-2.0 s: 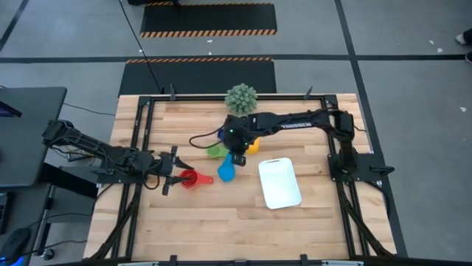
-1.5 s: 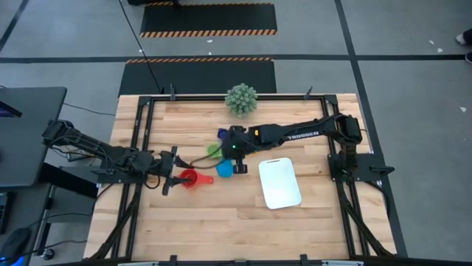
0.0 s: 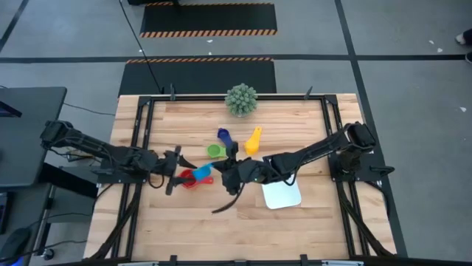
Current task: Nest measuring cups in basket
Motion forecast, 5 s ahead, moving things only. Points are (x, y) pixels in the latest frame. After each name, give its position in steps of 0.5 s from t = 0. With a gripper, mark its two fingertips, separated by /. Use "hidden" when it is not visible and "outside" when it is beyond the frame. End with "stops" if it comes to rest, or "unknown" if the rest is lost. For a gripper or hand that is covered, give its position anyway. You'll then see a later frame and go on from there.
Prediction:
light blue measuring cup: (204, 171) (202, 170) (200, 170) (197, 171) (194, 171) (193, 176) (195, 179) (196, 181) (195, 181) (198, 181) (202, 182)
robot's left gripper: (197, 168)/(195, 180) (199, 172)/(197, 180) (198, 176)/(197, 180) (197, 176)/(197, 177) (187, 182)/(187, 182) (185, 186)/(185, 187) (189, 185)/(187, 190) (191, 176)/(190, 185) (192, 173)/(191, 180) (192, 171)/(191, 180) (209, 174)/(208, 182)
robot's right gripper: (212, 164)/(212, 164) (211, 161)/(211, 161) (211, 164)/(211, 163) (214, 168)/(213, 163) (224, 170)/(223, 162) (227, 174)/(227, 166) (228, 177)/(227, 169) (232, 177)/(231, 169) (242, 175)/(241, 167) stops

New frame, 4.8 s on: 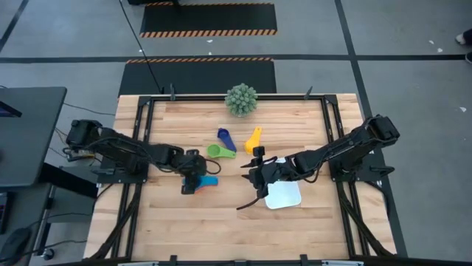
robot's left gripper: (202, 173)/(201, 182) (211, 173)/(210, 182) (212, 155)/(212, 164) (215, 146)/(216, 154) (214, 150)/(214, 159) (212, 149)/(213, 157) (209, 151)/(209, 160) (205, 152)/(206, 160) stops
robot's right gripper: (242, 175)/(241, 167) (244, 174)/(243, 166) (246, 172)/(246, 165) (246, 161)/(247, 154) (251, 150)/(252, 143) (249, 147)/(251, 138) (249, 142)/(252, 130) (256, 129)/(261, 121) (256, 132)/(260, 127) stops

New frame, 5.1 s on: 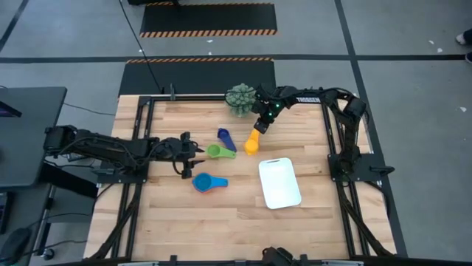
yellow measuring cup: (252, 143) (244, 146) (236, 150) (227, 154) (221, 156) (215, 158) (213, 159) (213, 158) (212, 156) (206, 167) (209, 177)
robot's left gripper: (205, 152)/(205, 160) (206, 153)/(206, 162) (206, 154)/(207, 163) (208, 156)/(209, 164) (210, 159)/(209, 167) (212, 163)/(210, 171) (211, 167)/(210, 169) (211, 167)/(210, 168) (210, 167)/(210, 168) (202, 178)/(202, 179) (202, 187)/(202, 188)
robot's right gripper: (257, 129)/(257, 128) (247, 129)/(247, 129) (241, 135)/(241, 135) (233, 143)/(233, 142) (227, 147)/(227, 146) (222, 147)/(222, 147) (223, 151)/(223, 150) (223, 150)/(223, 148) (227, 153)/(227, 141) (243, 148)/(245, 138) (254, 141)/(258, 130)

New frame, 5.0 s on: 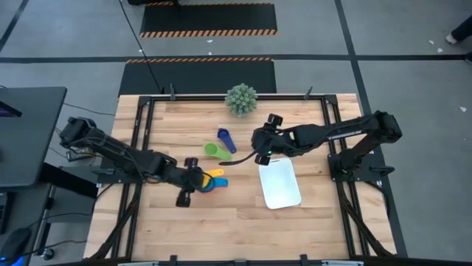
robot's left gripper: (202, 187)/(202, 188) (204, 188)/(203, 189) (205, 185)/(203, 192) (214, 170)/(214, 179) (215, 160)/(217, 168) (219, 169)/(220, 177) (223, 170)/(222, 179) (219, 164)/(219, 173) (215, 156)/(214, 165) (211, 145)/(212, 153) (209, 145)/(210, 154)
robot's right gripper: (254, 141)/(258, 130) (257, 145)/(260, 134) (255, 149)/(258, 138) (251, 157)/(253, 146) (252, 173)/(253, 162) (240, 196)/(238, 184) (234, 201)/(233, 189) (236, 195)/(236, 184) (238, 183)/(238, 172) (249, 171)/(250, 161) (250, 172)/(251, 162)

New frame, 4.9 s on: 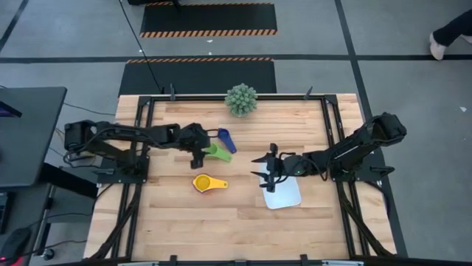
green measuring cup: (216, 151) (216, 151) (216, 151) (216, 151) (216, 151) (217, 151) (219, 150) (215, 165) (211, 180) stops
robot's left gripper: (210, 145)/(210, 154) (212, 146)/(212, 154) (214, 148)/(214, 156) (213, 148)/(213, 156) (212, 151)/(211, 158) (212, 152)/(212, 154) (212, 151)/(212, 152) (210, 166)/(210, 167) (203, 183)/(203, 184) (206, 187)/(207, 188) (206, 189)/(207, 189)

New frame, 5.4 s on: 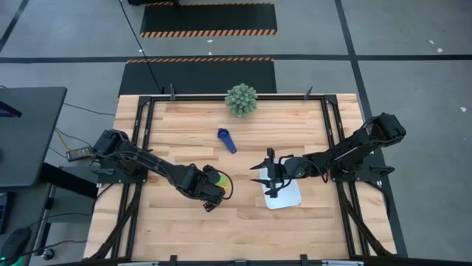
robot's left gripper: (206, 187)/(208, 190) (207, 182)/(210, 188) (213, 164)/(214, 170) (218, 167)/(218, 173) (224, 171)/(224, 177) (226, 172)/(226, 179) (222, 169)/(221, 175) (222, 156)/(221, 162) (221, 142)/(221, 148) (222, 137)/(221, 143) (223, 133)/(221, 142)
robot's right gripper: (250, 180)/(250, 169) (250, 180)/(250, 170) (251, 184)/(250, 173) (252, 189)/(251, 179) (252, 189)/(251, 179) (249, 194)/(248, 184) (237, 201)/(236, 190) (242, 189)/(241, 179) (249, 179)/(250, 169) stops

